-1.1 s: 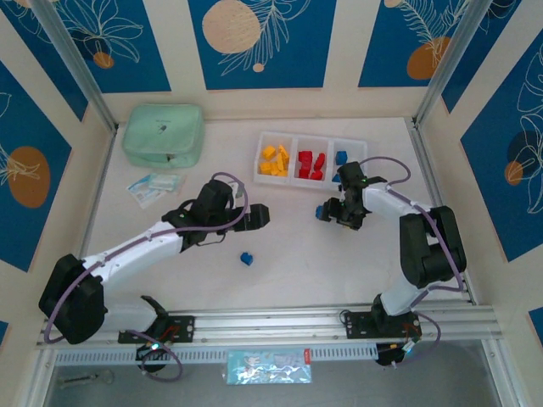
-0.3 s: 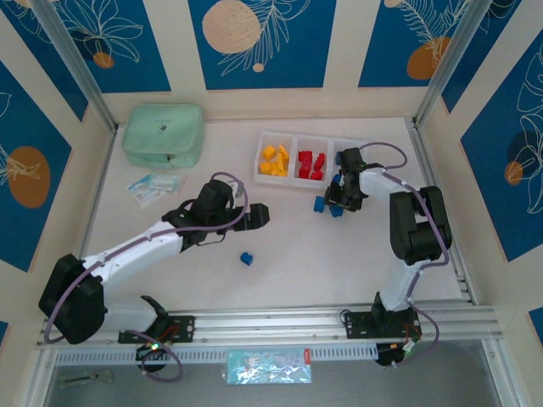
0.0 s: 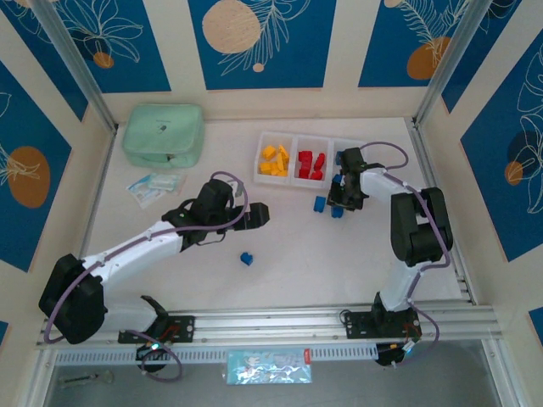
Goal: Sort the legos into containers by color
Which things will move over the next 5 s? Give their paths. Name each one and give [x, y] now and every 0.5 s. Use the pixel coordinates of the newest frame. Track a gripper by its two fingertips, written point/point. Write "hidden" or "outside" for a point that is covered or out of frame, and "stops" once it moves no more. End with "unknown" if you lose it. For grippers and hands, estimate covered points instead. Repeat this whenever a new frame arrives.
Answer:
blue rectangular lego brick: [338, 210] [343, 186] [343, 167] [339, 167] hidden hidden hidden hidden [338, 170] stops
blue rectangular lego brick: [320, 203] [320, 203] [320, 203] [320, 203] [320, 204] [320, 204] [324, 196] [331, 182] [337, 168] [339, 163] [339, 163]
robot's left gripper: [241, 218]/[266, 214] [249, 204]/[275, 200] [252, 199]/[277, 195] [248, 200]/[273, 196] [236, 219]/[261, 214] [234, 220]/[259, 215] [235, 219]/[260, 214] [242, 211]/[267, 206] [247, 203]/[272, 199] [243, 204]/[267, 199] [221, 223]/[247, 218]
robot's right gripper: [334, 204]/[343, 206] [342, 173]/[350, 175] [341, 156]/[356, 160] [331, 172]/[351, 176] [315, 207]/[337, 210] [313, 204]/[329, 206] [320, 200]/[327, 201] [336, 168]/[344, 170] [337, 159]/[351, 162] [324, 164]/[344, 167] [284, 211]/[308, 212]

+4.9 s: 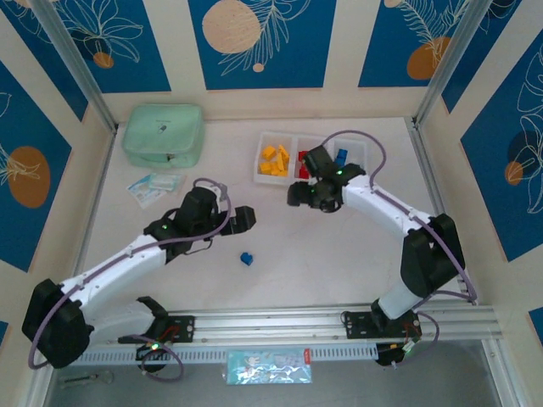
small blue lego brick: [246, 259] [246, 259] [246, 259] hidden hidden hidden hidden [348, 160] stops
robot's left gripper: [226, 220]/[252, 215] [205, 237]/[232, 230] [192, 246]/[219, 236] [189, 248]/[216, 238] [191, 247]/[218, 236] [215, 221]/[241, 215] [238, 204]/[264, 201] [238, 201]/[263, 197] [176, 193]/[206, 186] [153, 201]/[183, 200] [159, 191]/[189, 192]
robot's right gripper: [296, 201]/[318, 202] [259, 241]/[282, 239] [245, 259]/[262, 254] [243, 259]/[253, 255] [255, 239]/[261, 238] [324, 184]/[330, 185] [345, 156]/[352, 158] [341, 154]/[360, 158] [361, 181]/[390, 190] [351, 188]/[379, 191] [343, 191]/[371, 190]

